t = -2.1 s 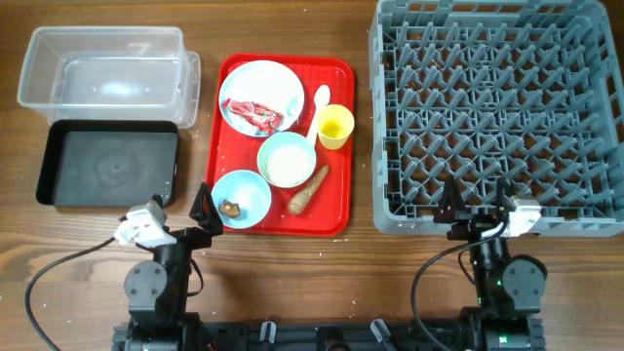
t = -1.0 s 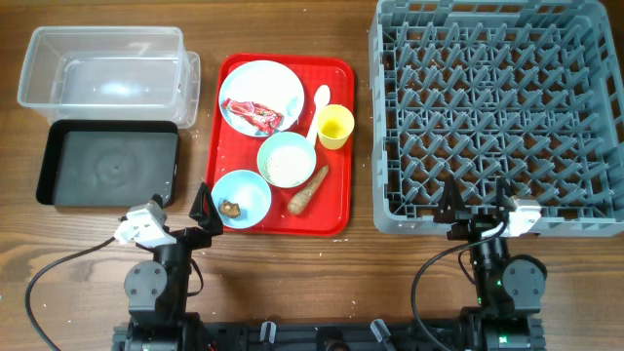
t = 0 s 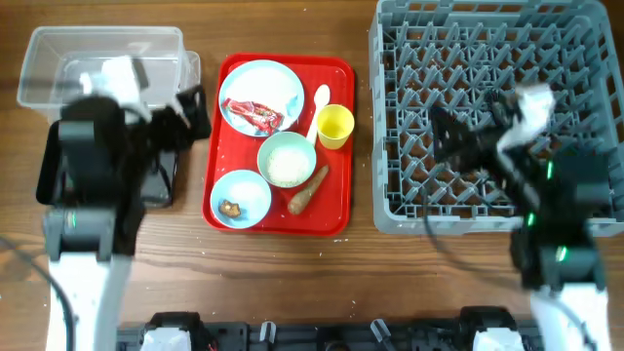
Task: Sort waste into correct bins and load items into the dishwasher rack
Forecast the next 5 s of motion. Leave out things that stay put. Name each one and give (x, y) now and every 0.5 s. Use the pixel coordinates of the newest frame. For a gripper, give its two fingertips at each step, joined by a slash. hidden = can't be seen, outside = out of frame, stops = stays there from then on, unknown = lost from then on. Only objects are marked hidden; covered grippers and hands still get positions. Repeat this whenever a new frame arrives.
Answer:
red wrapper: (253, 115) (253, 115) hidden hidden hidden (129, 96) stops
white napkin: (265, 100) (265, 100) (266, 105) (234, 74) (188, 60) (146, 72) (130, 77) stops
green bowl: (287, 160) (287, 160) (287, 160) (287, 160) (287, 160) (287, 160) (287, 160) (287, 160) (286, 160) (285, 160) (291, 146)
white rice: (287, 165) (287, 165) (287, 165) (287, 165) (287, 165) (287, 165) (287, 165) (287, 165) (286, 165) (285, 165) (291, 152)
robot's left gripper: (147, 102)/(202, 90) (232, 81)/(266, 65) (247, 122)/(282, 99) (262, 90)/(262, 90) (118, 49)/(132, 29) (126, 75)/(163, 36) (276, 129)/(323, 125) (288, 157)/(323, 163) (305, 159)/(319, 162) (309, 165)/(314, 166) (318, 145)/(318, 145)
robot's right gripper: (433, 106)/(484, 92) (420, 68)/(467, 59) (419, 79)/(465, 72) (422, 78)/(470, 71) (422, 78)/(471, 71) (422, 78)/(471, 72) (422, 83)/(470, 76) stops

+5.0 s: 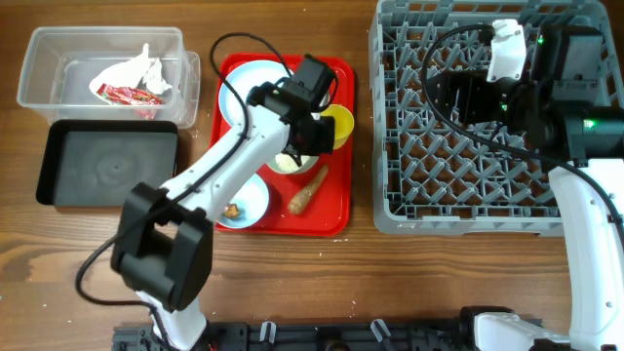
green bowl: (291, 146) (188, 131) (128, 136) (125, 123) (144, 134) (210, 147) (275, 159) (289, 163) (287, 169) stops
white rice: (291, 152) (186, 141) (123, 166) stops
light blue bowl: (239, 199) (239, 199) (239, 199) (239, 199) (239, 199) (239, 199) (239, 199) (237, 199) (207, 174) (179, 150) (158, 131)
brown food scrap: (227, 210) (227, 210) (227, 210) (227, 210) (227, 210) (227, 210) (227, 210) (227, 210) (204, 186) (180, 165) (160, 150)
carrot: (308, 191) (308, 191) (308, 191) (308, 191) (308, 191) (308, 191) (308, 191) (308, 191) (315, 198) stops
light blue plate: (261, 98) (261, 98) (261, 98) (261, 98) (261, 98) (261, 98) (261, 98) (261, 98) (252, 107) (248, 111) (248, 111)
robot's left gripper: (318, 145)/(318, 145) (180, 118)/(180, 118) (115, 117)/(115, 117) (101, 104)/(101, 104) (142, 105)/(142, 105) (311, 145)/(311, 145) (254, 157)/(285, 154) (251, 212)/(271, 209) (254, 193)/(254, 193) (157, 120)/(157, 120) (134, 111)/(134, 111)

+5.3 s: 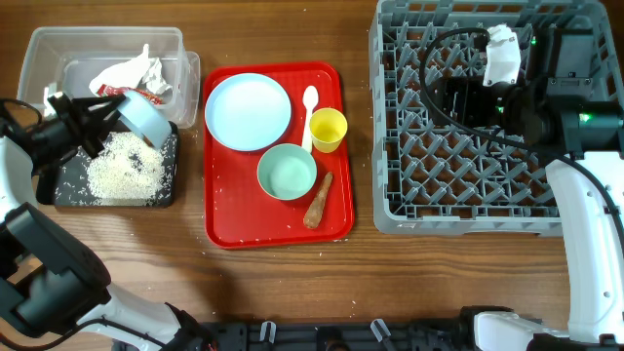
light blue bowl: (145, 119) (149, 127) (213, 181) (229, 201) stops
brown food scrap: (148, 141) (143, 192) hidden (143, 192) (143, 192) (143, 192) (143, 192) (143, 192) (143, 192) (145, 196) hidden
carrot: (318, 202) (318, 202) (318, 202) (318, 202) (318, 202) (318, 202) (327, 192) hidden (114, 172) hidden (123, 172)
robot's left gripper: (127, 101)/(126, 98) (146, 105)/(146, 105) (237, 168)/(238, 168) (250, 197)/(260, 195) (299, 178)/(328, 190) (314, 195)/(337, 207) (322, 206)/(323, 207) (218, 101)/(221, 100) (111, 175)/(115, 167) (145, 113)/(168, 90) (295, 105)/(328, 108)

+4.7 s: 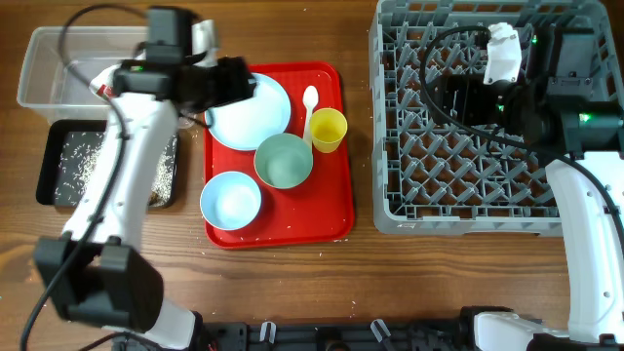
yellow cup: (328, 130) (326, 114) (321, 66) (333, 66) (334, 63) (382, 80) (425, 157) (415, 192) (410, 201) stops
robot's left gripper: (222, 92)/(257, 82) (297, 118)/(321, 119) (305, 72)/(305, 72) (324, 75)/(324, 75) (324, 77)/(325, 75) (320, 78)/(325, 70) (254, 87)/(274, 77) (252, 89)/(274, 78) (246, 92)/(273, 82) (229, 104)/(259, 96) (140, 104)/(187, 79)
robot's right gripper: (422, 91)/(470, 87) (422, 94)/(470, 90) (399, 80)/(436, 66) (346, 94)/(350, 63) (341, 81)/(343, 61) (397, 59)/(407, 53) (427, 170)/(458, 169) (401, 182)/(450, 180) (366, 118)/(415, 109) (330, 97)/(374, 86) (298, 156)/(327, 148)

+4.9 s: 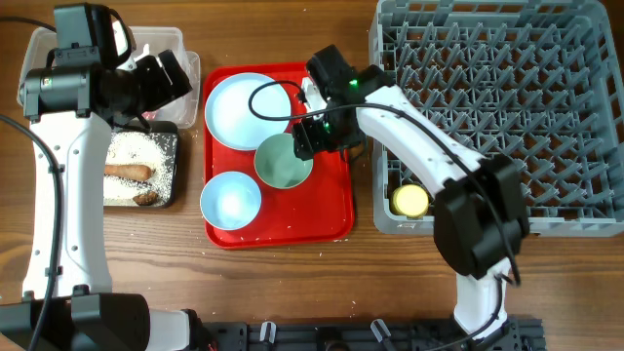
green bowl: (283, 161) (288, 158) (374, 42) (439, 41) (409, 72) (404, 73) hidden hidden hidden (404, 73) (404, 73)
light blue bowl: (230, 201) (230, 201) (230, 201) (230, 201) (230, 201) (230, 201) (311, 144) (374, 113) (401, 126) (413, 140) (409, 144)
robot's right gripper: (297, 152)/(328, 143) (310, 153)/(315, 152) (412, 41)/(412, 41) (454, 32)/(455, 32) (392, 74)/(426, 45) (262, 156)/(295, 149) (267, 185)/(268, 185) (451, 102)/(451, 102) (449, 111)/(449, 111) (383, 142)/(409, 115) (266, 115)/(296, 109)

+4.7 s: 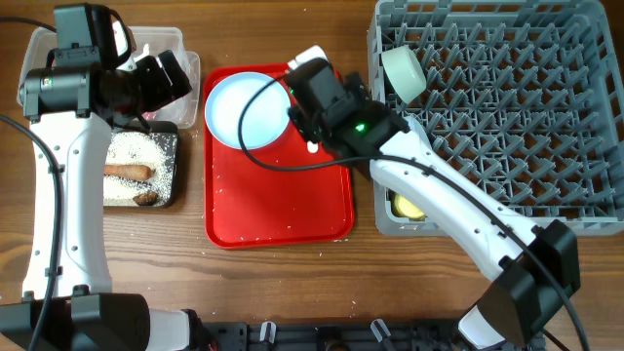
light blue plate: (248, 111) (248, 121) (288, 99) (400, 57) (462, 82) stops
white spoon: (311, 117) hidden hidden (311, 117) (311, 117) (311, 117) (319, 118) (379, 123) (438, 128) (464, 170) (460, 180)
robot's right gripper: (313, 110)/(352, 88) (274, 121)/(294, 121) (297, 120)/(297, 120) (501, 38)/(502, 38) (458, 58)/(495, 37) (301, 77)/(334, 76) (306, 107)/(321, 107) (301, 110)/(302, 110) (406, 98)/(406, 98) (479, 155)/(481, 162) (495, 106)/(543, 139)

